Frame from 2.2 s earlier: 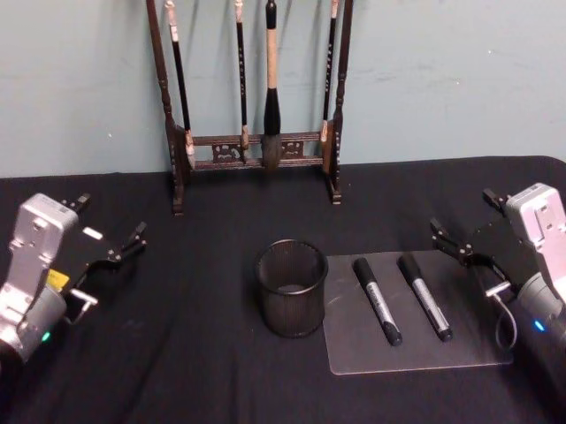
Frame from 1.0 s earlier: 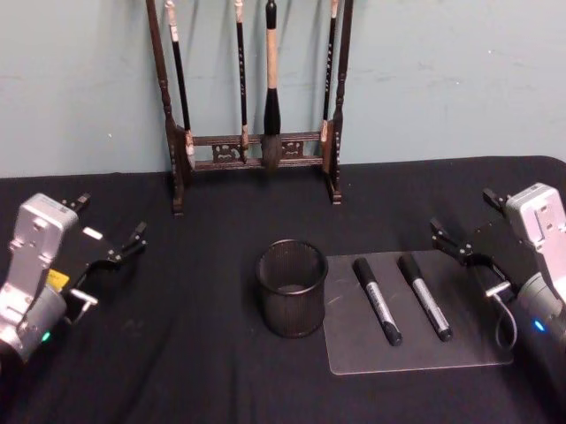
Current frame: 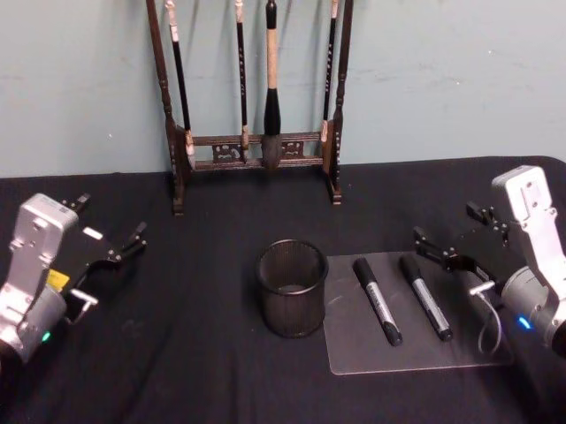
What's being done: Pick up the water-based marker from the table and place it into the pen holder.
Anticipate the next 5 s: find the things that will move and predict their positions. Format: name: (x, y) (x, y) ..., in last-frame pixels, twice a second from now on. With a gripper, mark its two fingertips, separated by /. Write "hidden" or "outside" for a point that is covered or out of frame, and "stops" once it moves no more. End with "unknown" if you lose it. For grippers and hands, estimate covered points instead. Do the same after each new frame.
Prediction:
robot's right gripper: (420, 234)/(471, 210) (402, 246)/(450, 223) (397, 256)/(444, 234) (393, 261)/(440, 241) (392, 266)/(438, 247) (392, 268)/(438, 251) (392, 271)/(438, 255) (392, 270)/(438, 253) (394, 269)/(436, 254) (404, 265)/(425, 257) (409, 264)/(422, 259)

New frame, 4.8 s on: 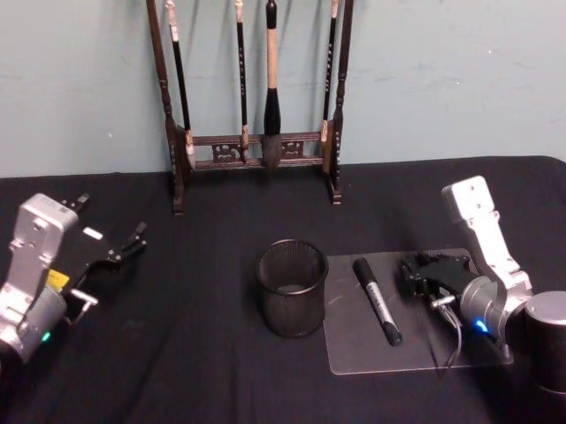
black and silver marker: (432, 294) (433, 293) (433, 247) (406, 225) (372, 211) (338, 196) (311, 201) (296, 214) (286, 221) (281, 223) (280, 232)
robot's right gripper: (409, 264)/(421, 259) (409, 263)/(422, 259) (410, 219)/(423, 215) (397, 162)/(411, 157) (365, 142)/(378, 137) (310, 147)/(323, 139) (266, 167)/(278, 157) (252, 180)/(264, 170) (248, 183)/(259, 173) (241, 187)/(252, 177) (242, 187)/(253, 177)

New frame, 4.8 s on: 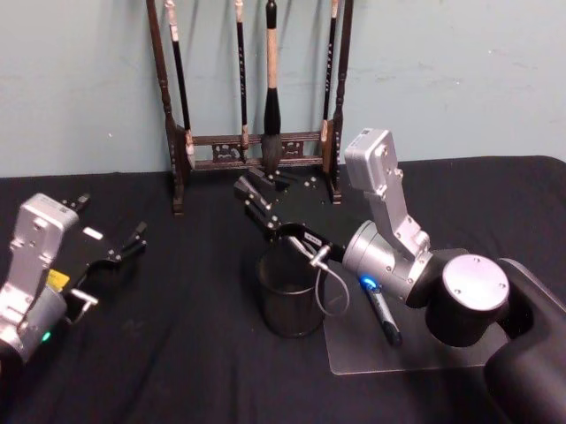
black and silver marker: (280, 223) (278, 247) (283, 276) (290, 285) stops
robot's right gripper: (242, 187)/(253, 177) (242, 187)/(253, 177) (232, 195)/(259, 168) (226, 202)/(267, 163) (261, 187)/(305, 156) (324, 210)/(373, 184) (355, 238)/(404, 215) (357, 264)/(406, 245) (354, 285)/(402, 267) (352, 287)/(399, 270) (351, 289)/(397, 272)

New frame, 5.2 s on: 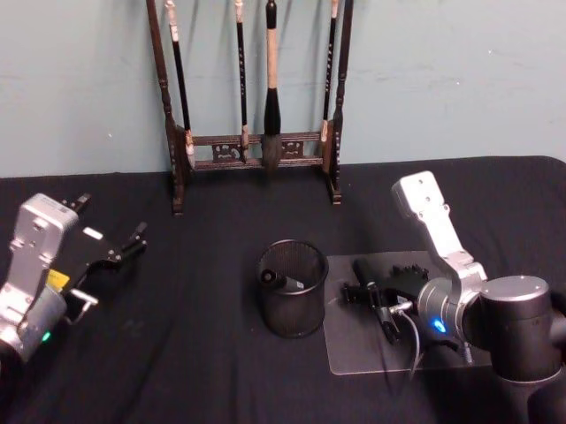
black and silver marker: (378, 301) (378, 301) (378, 301) (380, 300) (377, 282) (370, 233) (330, 195) (296, 201) (288, 214) (288, 234) (288, 258)
robot's right gripper: (351, 288)/(397, 272) (351, 288)/(398, 272) (362, 284)/(386, 276) (369, 282)/(380, 278) (369, 274)/(380, 270) (357, 210)/(369, 206) (319, 176)/(330, 171) (286, 182)/(297, 177) (274, 195)/(285, 189) (274, 198)/(285, 192) (266, 200)/(290, 187)

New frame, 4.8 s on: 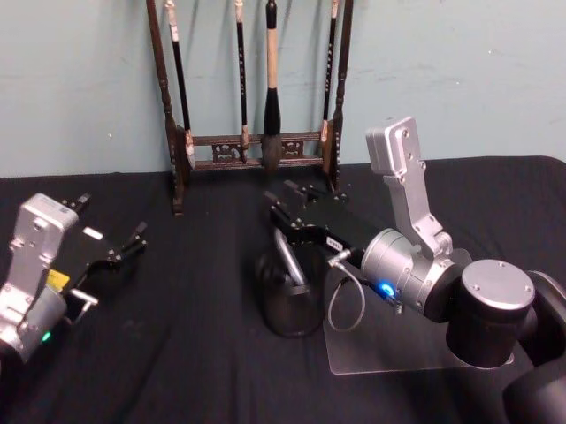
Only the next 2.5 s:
robot's right gripper: (272, 198)/(287, 190) (259, 205)/(298, 184) (292, 182)/(342, 162) (380, 202)/(432, 187) (392, 229)/(444, 215) unknown

